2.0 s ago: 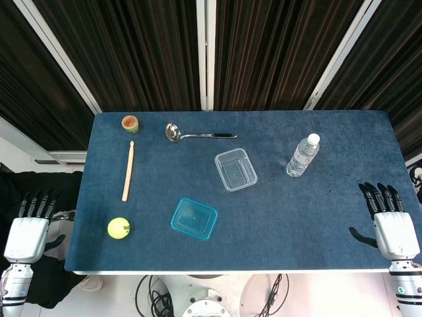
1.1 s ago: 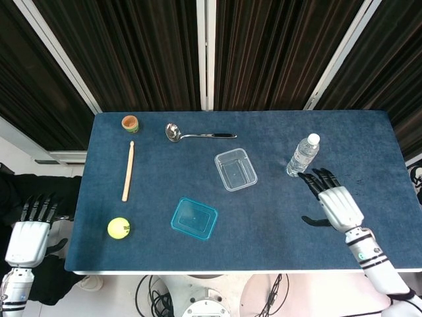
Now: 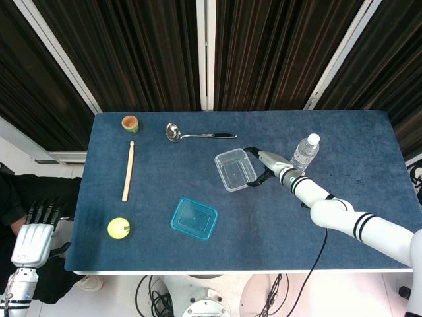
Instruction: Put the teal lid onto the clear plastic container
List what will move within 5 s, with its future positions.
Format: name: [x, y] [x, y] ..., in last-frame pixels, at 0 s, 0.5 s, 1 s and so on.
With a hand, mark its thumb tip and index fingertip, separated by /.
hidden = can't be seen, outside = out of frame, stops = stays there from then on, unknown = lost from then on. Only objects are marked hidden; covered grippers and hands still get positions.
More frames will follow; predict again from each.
clear plastic container: [235, 170] [225, 173] [220, 176] stops
teal plastic lid: [194, 218] [194, 218] [194, 218] [194, 218] [194, 218] [194, 218] [194, 218] [194, 219] [192, 221] [200, 203] [219, 179]
left robot hand: [69, 244]/[63, 203] [70, 244]/[63, 204] [71, 242]/[66, 201] [119, 237]/[133, 197] [161, 244]/[188, 211] [169, 236]/[195, 201] [175, 235]/[199, 201] [178, 236]/[201, 202] [175, 237]/[198, 202] [182, 221]/[203, 182] [204, 194]/[225, 159]
right robot hand: [247, 184]/[244, 149] [231, 188]/[225, 154] [222, 191]/[213, 156] [261, 192]/[253, 149] [334, 223]/[343, 178] [336, 227]/[345, 183] [335, 227]/[345, 183] [335, 227]/[345, 182] [333, 226]/[343, 181] [332, 227]/[341, 182] [338, 227]/[349, 182]
human hand: [38, 226]/[34, 234] [38, 226]/[35, 234] [40, 223]/[38, 231] [46, 223]/[44, 233] [46, 226]/[44, 235] [46, 227]/[43, 237] [45, 228]/[43, 237] [45, 227]/[43, 236] [46, 225]/[43, 235] [45, 227]/[44, 236] outside

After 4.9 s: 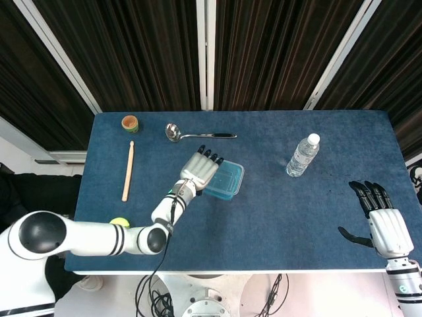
teal plastic lid: [218, 180] [226, 178] [224, 176] [222, 176] stops
left robot hand: [202, 194]/[223, 158] [211, 192]/[232, 159] [209, 189]/[231, 157] [208, 189]/[229, 157] [207, 190]/[228, 157] [207, 192]/[228, 157] [201, 197]/[222, 164] [199, 199]/[219, 166] [193, 211]/[215, 178] [191, 217]/[215, 186] [198, 217]/[223, 185]

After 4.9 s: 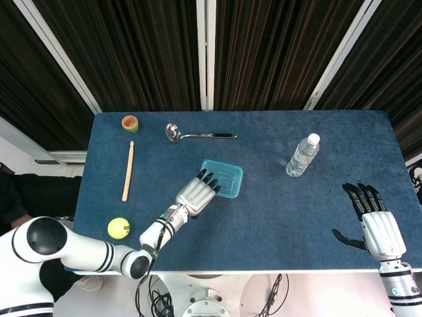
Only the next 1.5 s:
left robot hand: [196, 218]/[220, 186] [209, 211]/[232, 180] [215, 208]/[237, 178] [213, 209]/[235, 177]
right robot hand: [332, 230]/[342, 185] [336, 230]/[346, 186] [337, 231]/[349, 186] [339, 231]/[351, 186]

